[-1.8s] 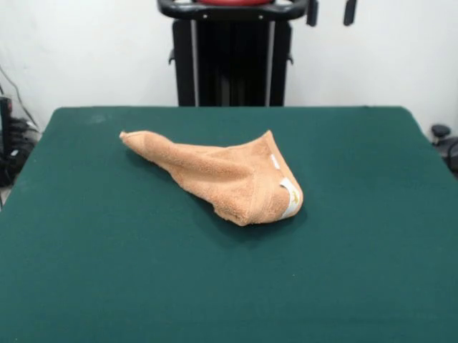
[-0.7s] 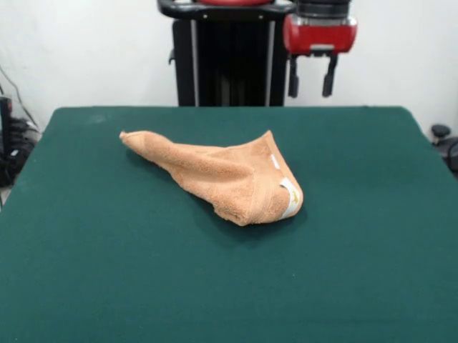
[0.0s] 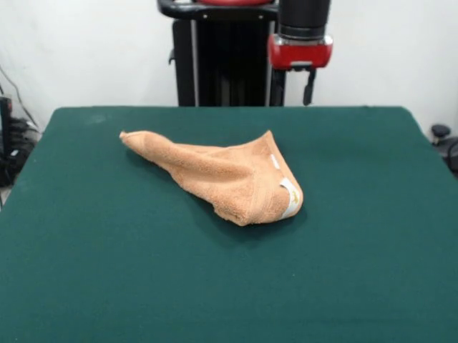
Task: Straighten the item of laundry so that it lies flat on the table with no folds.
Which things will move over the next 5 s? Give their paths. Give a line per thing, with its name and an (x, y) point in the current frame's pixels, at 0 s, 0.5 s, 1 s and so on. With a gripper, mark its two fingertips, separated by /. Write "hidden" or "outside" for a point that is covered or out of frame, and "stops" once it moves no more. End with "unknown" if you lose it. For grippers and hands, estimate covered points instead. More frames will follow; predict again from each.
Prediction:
gripper: (305, 103)/(283, 104) (304, 93)/(282, 93) (310, 89)/(289, 90) (326, 79)/(306, 81) (330, 76)/(309, 77) (331, 77)/(310, 78) (327, 78)/(305, 79) (323, 88)/(299, 88) (307, 110)/(282, 109) (275, 137)/(251, 137) (273, 144)/(250, 144)

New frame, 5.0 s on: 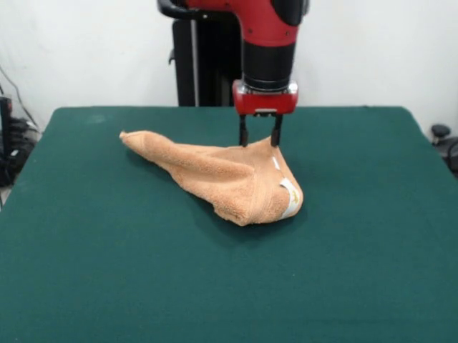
gripper: (273, 144)/(250, 144) (288, 143)/(265, 144) (293, 139)/(270, 139) (286, 138)/(261, 138) (282, 146)/(259, 147) (285, 158)/(262, 159) (289, 160)/(267, 161) (299, 159)/(277, 161) (296, 158)/(274, 159) (289, 158)/(267, 158) (289, 160)/(267, 160)

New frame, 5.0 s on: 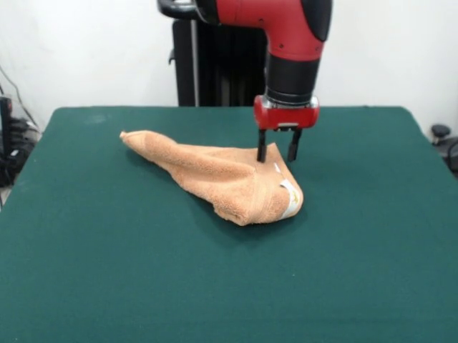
orange towel: (228, 177) (228, 177) (228, 177) (228, 177) (228, 177) (226, 176) (223, 175) (220, 174) (221, 170) (224, 161) (226, 150)
gripper: (289, 160)/(267, 160) (289, 159)/(267, 160) (288, 157)/(266, 157) (278, 153)/(257, 153) (275, 153)/(254, 152) (261, 150)/(260, 150) (253, 149)/(253, 149) (247, 144)/(247, 144) (250, 129)/(250, 129) (261, 103)/(261, 103) (265, 81)/(265, 81)

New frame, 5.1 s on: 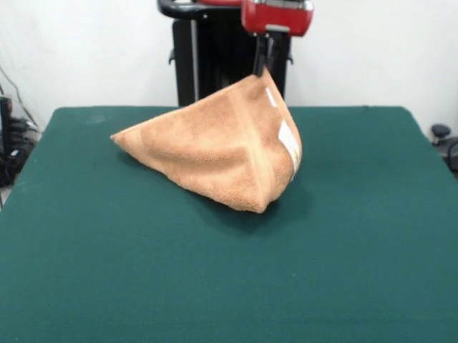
orange towel: (226, 146) (226, 133) (231, 118) (244, 103) (257, 90) (270, 80) (287, 78) (305, 74) (316, 63) (305, 64) (314, 66)
gripper: (265, 76)/(265, 76) (257, 50)/(257, 50) (261, 19)/(261, 19) outside outside outside outside outside outside outside outside

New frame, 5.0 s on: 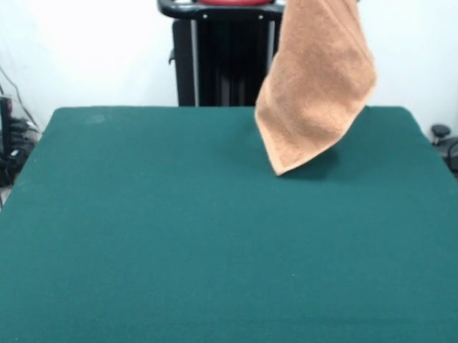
orange towel: (314, 66) (281, 77) (273, 86) (263, 91) (255, 94) (238, 101) (190, 146) (174, 159) (177, 155) (185, 158) (185, 164)
gripper: outside outside outside outside outside outside (142, 41)/(142, 41) (125, 60)/(125, 60) (129, 53)/(129, 53) (166, 35)/(166, 35) (164, 50)/(164, 50)

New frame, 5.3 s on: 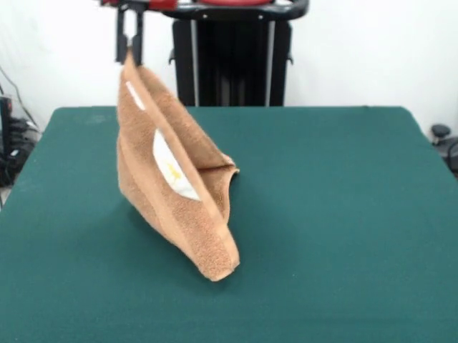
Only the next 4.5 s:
orange towel: (173, 171) (160, 190) (158, 199) (153, 200) (139, 192) (122, 184) (102, 181) (88, 184) (87, 185) (82, 181)
gripper: (132, 63)/(132, 63) (95, 102)/(95, 102) (83, 128)/(83, 128) (71, 140)/(71, 140) (47, 130)/(47, 130) (7, 115)/(7, 115) outside outside outside outside

